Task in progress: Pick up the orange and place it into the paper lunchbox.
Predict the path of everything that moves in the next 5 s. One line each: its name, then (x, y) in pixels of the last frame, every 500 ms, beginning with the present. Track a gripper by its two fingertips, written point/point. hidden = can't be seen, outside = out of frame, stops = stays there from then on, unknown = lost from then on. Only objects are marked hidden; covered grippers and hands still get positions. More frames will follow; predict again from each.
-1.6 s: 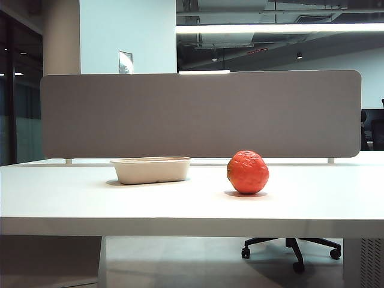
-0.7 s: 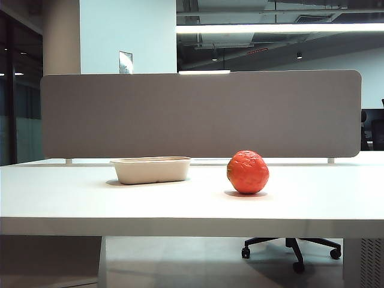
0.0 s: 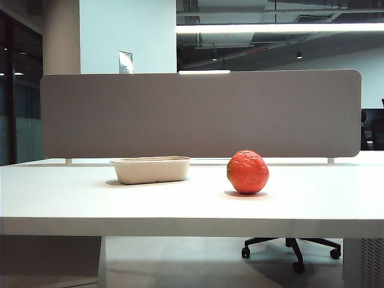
wrinkled orange: (248, 172) (248, 172) (248, 172) (248, 172) (249, 171) (250, 165) (214, 112) (173, 93) (164, 135) (162, 149) (159, 162)
robot's right gripper: outside (280, 21)/(280, 21) (236, 65)/(266, 76) (225, 135)/(253, 140) (225, 165)/(253, 169) (231, 169)/(253, 171) (189, 78)/(209, 82) (156, 90)/(177, 94) (148, 132)/(168, 133) (145, 145)/(166, 146) (142, 133)/(168, 136)

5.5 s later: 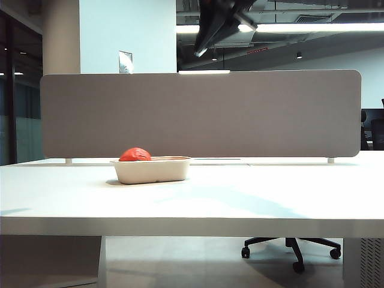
wrinkled orange: (135, 164) (143, 164) stops
robot's left gripper: outside outside outside outside (10, 49)/(10, 49) (13, 38)/(13, 38) outside outside outside outside outside
robot's right gripper: (192, 54)/(192, 54) (207, 30)/(207, 30) outside outside (340, 25)/(340, 25) stops

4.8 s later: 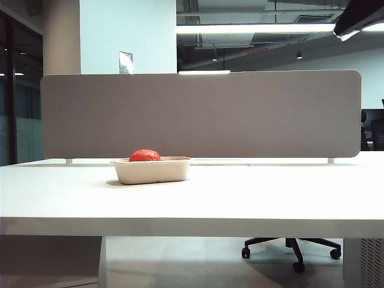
robot's right gripper: (341, 28)/(341, 28) (341, 28)/(341, 28) (341, 28)/(341, 28) (341, 28)/(341, 28) (383, 53)/(383, 53) outside outside outside stops

